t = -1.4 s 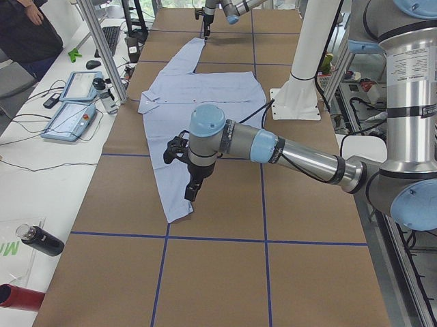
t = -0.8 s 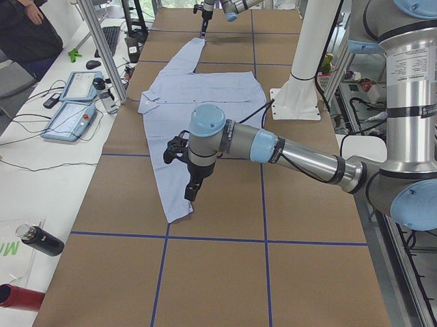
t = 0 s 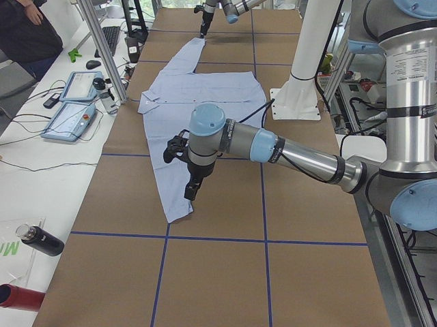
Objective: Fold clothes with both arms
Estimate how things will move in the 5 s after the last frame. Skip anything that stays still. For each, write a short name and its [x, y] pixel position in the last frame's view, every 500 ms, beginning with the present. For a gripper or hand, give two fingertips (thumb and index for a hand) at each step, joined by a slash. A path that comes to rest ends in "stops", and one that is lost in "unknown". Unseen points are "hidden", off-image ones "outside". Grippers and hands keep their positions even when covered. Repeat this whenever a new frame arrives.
robot's right gripper: [203, 39]/[206, 37] [205, 41]/[208, 39] [205, 41]/[207, 39] [205, 41]/[207, 39] [205, 42]/[207, 40] [205, 41]/[205, 41] [200, 39]/[200, 38] [188, 34]/[188, 34] [180, 44]/[180, 44] [176, 51]/[176, 51] [175, 80]/[176, 80]

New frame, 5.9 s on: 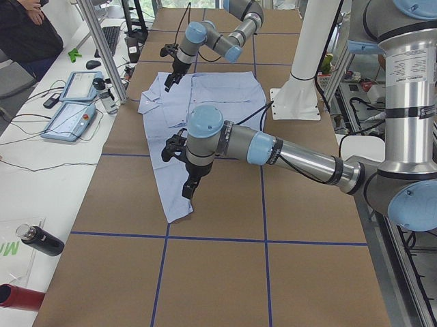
robot's left gripper: [189, 196]/[201, 175] [183, 185]/[198, 167] [178, 189]/[190, 171] [178, 198]/[186, 179] [177, 211]/[184, 193] [182, 218]/[187, 199] [187, 216]/[192, 197] [189, 215]/[195, 197] [188, 216]/[193, 200] [188, 215]/[193, 202] [189, 201]/[189, 200]
robot's right gripper: [168, 92]/[177, 85] [177, 77]/[184, 69] [193, 51]/[195, 43] [207, 34]/[206, 28] [213, 27]/[212, 22] stops

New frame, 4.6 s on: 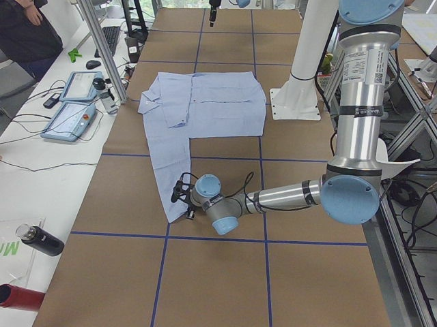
light blue shirt: [195, 122] [195, 119] [196, 117] [198, 111] [200, 106] stops
hand on the left: [42, 18]/[40, 25] [43, 18]/[40, 25] [43, 18]/[40, 25] [44, 21]/[42, 28] [34, 45]/[31, 53] [26, 66]/[24, 74] [20, 83]/[19, 91] [15, 98]/[14, 106] [17, 100]/[15, 109] [18, 102]/[16, 111] [19, 104]/[16, 113]
hand on the right: [32, 2]/[32, 7] [32, 2]/[32, 7] [34, 3]/[34, 8] [44, 13]/[47, 20] [49, 24]/[53, 32] [45, 41]/[48, 49] [41, 59]/[44, 66] [37, 73]/[39, 80] [32, 71]/[32, 78] [28, 70]/[25, 77] [30, 69]/[26, 75]
robot's left gripper: [189, 212]/[192, 203] [188, 197]/[188, 196] [182, 166]/[182, 166] [182, 118]/[182, 117] [189, 83]/[189, 83] [186, 73]/[186, 73] [188, 73]/[187, 68] [194, 64]/[191, 52] [199, 72]/[198, 60] [218, 93]/[219, 79] [232, 110]/[233, 95]
robot's right gripper: [212, 28]/[212, 22] [212, 28]/[212, 22] [212, 28]/[212, 22] [212, 28]/[212, 22] [212, 28]/[212, 22] [212, 28]/[212, 22] [212, 28]/[212, 22] [212, 28]/[212, 22] [211, 31]/[212, 26] [221, 40]/[223, 36] [235, 48]/[237, 43]

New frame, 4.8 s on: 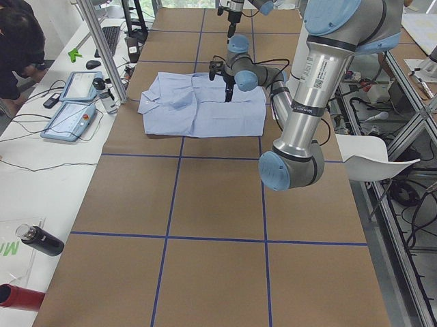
hand on the left: [19, 104]/[16, 112] [18, 104]/[16, 113] outside outside outside [20, 63]/[24, 69] [36, 60]/[39, 67] [54, 57]/[57, 64] [70, 54]/[73, 61] [64, 52]/[67, 59] [60, 51]/[63, 56]
hand on the right: [26, 69]/[21, 76] [35, 68]/[32, 74] outside outside outside [15, 72]/[11, 80] [31, 69]/[27, 76] [50, 65]/[47, 72] [67, 61]/[64, 69] stops
robot's left gripper: [226, 101]/[228, 86] [241, 122]/[241, 106] [254, 134]/[251, 119] [255, 134]/[251, 122] [257, 135]/[254, 125] [258, 136]/[255, 127] [259, 137]/[256, 128] [261, 137]/[258, 129] [260, 132]/[260, 132] [262, 128]/[262, 128] [262, 128]/[262, 128]
robot's right gripper: [229, 45]/[231, 41] [241, 52]/[243, 47] [243, 54]/[245, 49] [243, 54]/[245, 49] [243, 54]/[245, 49] [243, 54]/[245, 49] [243, 54]/[245, 49] [243, 54]/[245, 49] [243, 54]/[245, 49] [245, 58]/[248, 52] [247, 59]/[249, 54]

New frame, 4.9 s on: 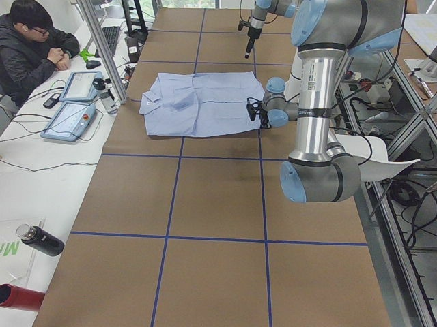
light blue shirt: [202, 104] [202, 104] [202, 104] [202, 104] [202, 104] [202, 104] [202, 104] [204, 101] [215, 96] [225, 93] [220, 98]
robot's left gripper: [262, 128]/[262, 128] [262, 127]/[262, 127] [262, 126]/[262, 126] [262, 126]/[262, 126] [262, 126]/[262, 126] [262, 126]/[262, 125] [262, 124]/[262, 124] [263, 120]/[263, 120] [276, 97]/[276, 97] [285, 84]/[285, 84] [262, 97]/[262, 97]
robot's right gripper: [247, 59]/[249, 54] [249, 63]/[251, 59] [252, 68]/[253, 65] [251, 71]/[253, 68] [250, 73]/[252, 70] [251, 74]/[251, 72] [251, 73]/[251, 73] [251, 69]/[251, 69] [261, 47]/[261, 47] [266, 32]/[266, 32] [241, 45]/[241, 45]

